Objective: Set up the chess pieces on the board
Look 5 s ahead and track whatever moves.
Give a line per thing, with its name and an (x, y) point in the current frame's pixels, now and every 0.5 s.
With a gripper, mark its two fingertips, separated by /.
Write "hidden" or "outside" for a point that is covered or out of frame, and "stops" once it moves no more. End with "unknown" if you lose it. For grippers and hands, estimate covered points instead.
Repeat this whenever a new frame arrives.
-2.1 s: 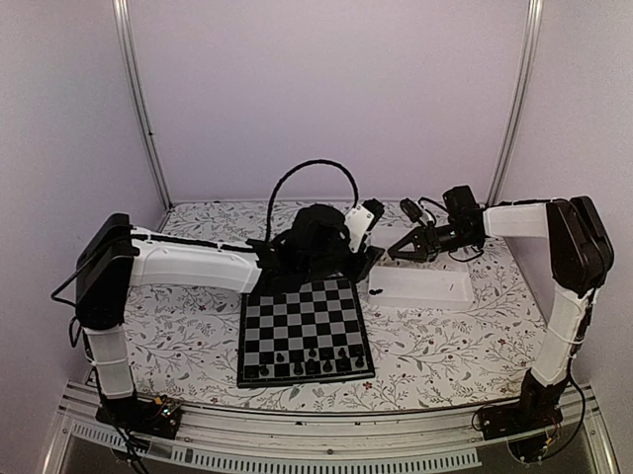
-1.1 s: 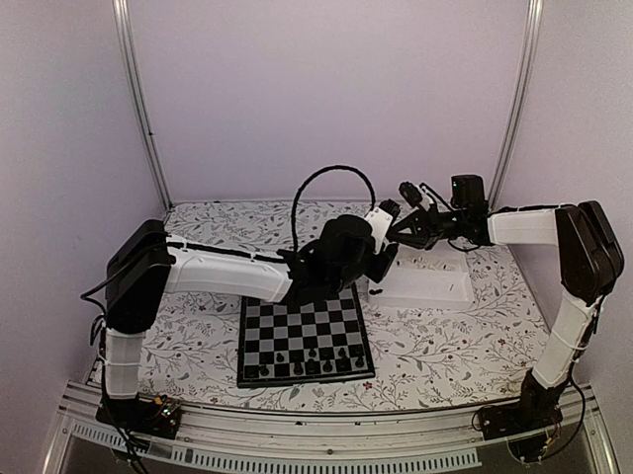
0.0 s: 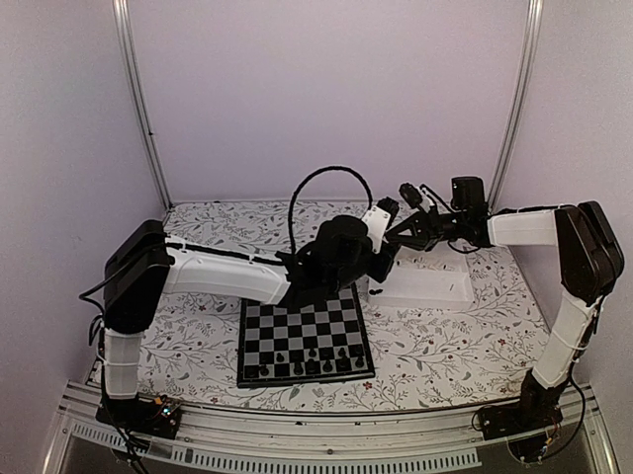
black pawn: (388, 237) (397, 229) (407, 220) (423, 220) (449, 231) (478, 310) (498, 367) (501, 375) hidden hidden hidden
robot's left gripper: (383, 235)/(400, 244) (386, 236)/(394, 241) (356, 223)/(356, 223) (325, 261)/(334, 266) (324, 254)/(335, 263) (320, 256)/(330, 267) (305, 269)/(315, 280) (300, 269)/(310, 281) (305, 268)/(316, 279) (305, 269)/(316, 280) (300, 271)/(310, 282)
robot's right gripper: (389, 236)/(388, 238) (390, 236)/(389, 239) (414, 216)/(410, 232) (415, 217)/(427, 218) (448, 214)/(465, 202) (489, 359)/(490, 346) (498, 367)/(498, 357) (505, 381)/(501, 373) (508, 395)/(501, 388) (505, 401)/(498, 395) (481, 364)/(479, 363)

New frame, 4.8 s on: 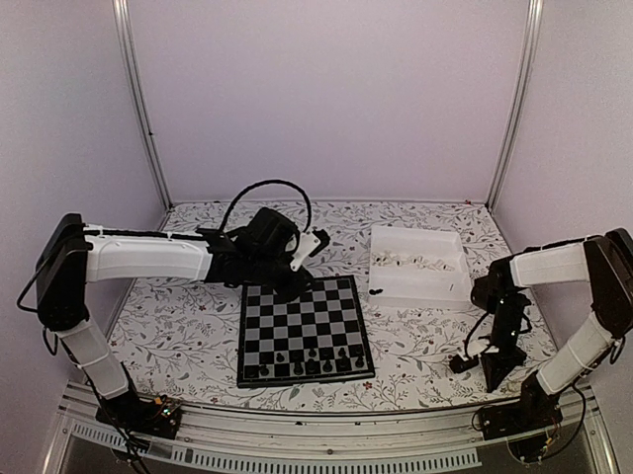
black pawn: hidden hidden (318, 321) (304, 331) (304, 332) (304, 332) (304, 332) (302, 332) hidden hidden hidden
robot's left gripper: (302, 274)/(312, 285) (252, 231)/(264, 241) (211, 209)/(226, 216) (213, 210)/(227, 217) (240, 235)/(252, 243) (282, 299)/(292, 310) (300, 317)/(307, 326) (301, 328)/(304, 331) (288, 323)/(290, 324) (256, 335)/(258, 336) (252, 347)/(254, 347)
robot's right gripper: (493, 388)/(491, 386) (399, 308)/(397, 306) (306, 325)/(305, 322) (301, 335)/(298, 322) (342, 313)/(340, 292) (430, 254)/(439, 236) (429, 262)/(438, 243) (428, 264)/(436, 245) (427, 265)/(436, 246) (425, 269)/(433, 249) (424, 270)/(432, 249)

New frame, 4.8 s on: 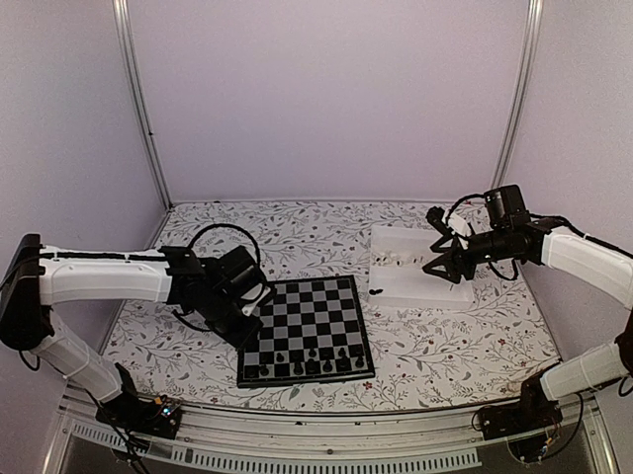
black chess piece: (376, 291) (376, 291) (376, 291) (376, 291) (375, 292) (374, 296) (373, 300) (370, 297) (379, 289) (370, 276) (362, 266)
robot's left gripper: (252, 343)/(254, 344) (252, 351)/(253, 352) (246, 354)/(256, 360) (258, 302)/(271, 310) (313, 243)/(326, 253) (338, 251)/(349, 261) (319, 242)/(332, 251) (309, 247)/(322, 255) (319, 242)/(332, 249) (339, 254)/(351, 253) (353, 263)/(362, 260)
robot's right gripper: (424, 269)/(432, 249) (422, 276)/(434, 246) (422, 278)/(433, 248) (427, 237)/(446, 213) (429, 282)/(433, 275) (425, 307)/(429, 296) (381, 301)/(381, 289) (372, 300)/(372, 297) (386, 290)/(386, 288) (376, 270)/(376, 268) (366, 271)/(366, 269)

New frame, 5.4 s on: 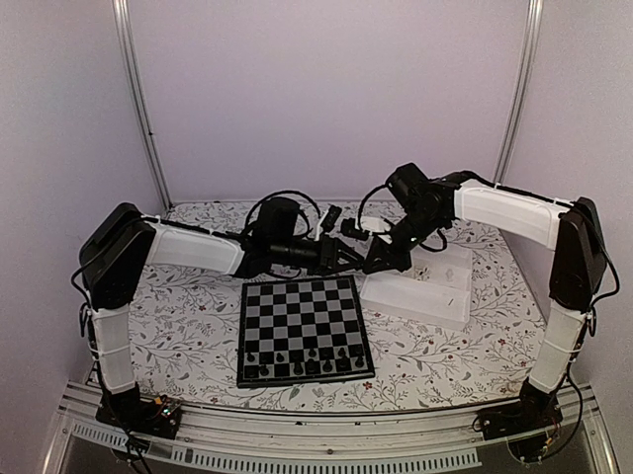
black chess piece: (361, 266) (362, 266) (358, 253) (353, 234) (351, 214) (345, 224) (323, 251) (302, 278) (294, 310) (287, 342) (282, 369)
robot's left gripper: (357, 264)/(363, 261) (359, 268)/(364, 264) (356, 261)/(359, 259) (344, 232)/(347, 231) (344, 215)/(347, 214) (349, 213)/(351, 213) (325, 199)/(336, 206) (239, 172)/(260, 184) (200, 173)/(225, 183) (192, 167)/(217, 176) (191, 166)/(216, 175)
robot's right gripper: (365, 271)/(365, 269) (365, 270)/(365, 268) (364, 268)/(365, 260) (393, 191)/(396, 188) (358, 213)/(357, 218) (356, 212)/(355, 213) (351, 213)/(351, 213) (308, 274)/(309, 271) (290, 331)/(289, 328) (280, 362)/(279, 358) (283, 369)/(282, 366)

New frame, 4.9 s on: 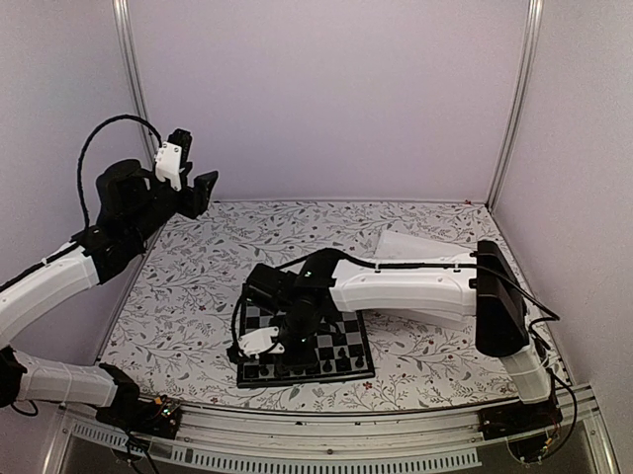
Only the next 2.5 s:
robot's left gripper: (191, 166)/(216, 175) (192, 166)/(217, 175) (193, 166)/(218, 175) (193, 166)/(217, 175) (191, 169)/(221, 180) (195, 182)/(232, 191)
robot's right gripper: (282, 369)/(282, 366) (283, 369)/(282, 366) (284, 369)/(282, 364) (283, 369)/(281, 359) (293, 332)/(289, 288) (397, 245)/(415, 210)

